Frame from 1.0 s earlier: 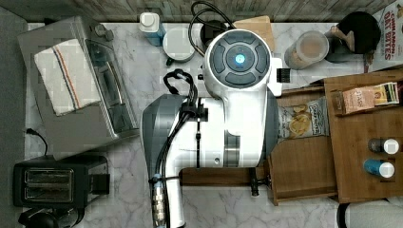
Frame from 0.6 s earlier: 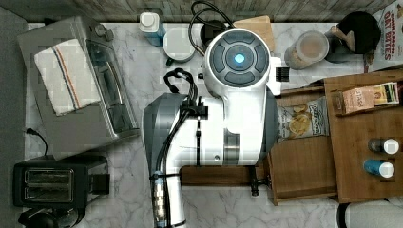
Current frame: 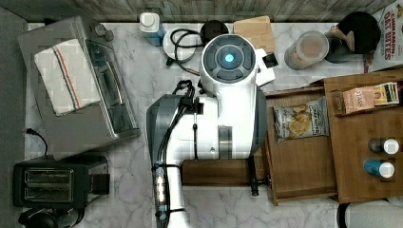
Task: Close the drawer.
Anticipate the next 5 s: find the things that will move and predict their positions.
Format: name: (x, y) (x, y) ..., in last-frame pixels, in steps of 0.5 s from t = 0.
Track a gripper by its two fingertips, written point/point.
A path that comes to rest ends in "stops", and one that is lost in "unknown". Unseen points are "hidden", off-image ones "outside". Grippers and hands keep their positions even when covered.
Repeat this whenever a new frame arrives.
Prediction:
wooden drawer with black handle: (298, 145) (298, 145) (298, 145) (298, 145) (299, 145) (301, 145) (318, 143) (340, 140) (353, 138) (358, 138) (358, 138)
bag of potato chips: (301, 120) (301, 120) (301, 120) (301, 120) (302, 120) (303, 120) (320, 118) hidden hidden hidden hidden
gripper: (228, 98)/(222, 96) (218, 111)/(212, 111) (210, 131)/(205, 132) (212, 133)/(207, 134) (225, 148)/(220, 149) (243, 146)/(239, 148) (263, 143)/(258, 145) (288, 139)/(283, 140) (308, 136)/(303, 138) stops

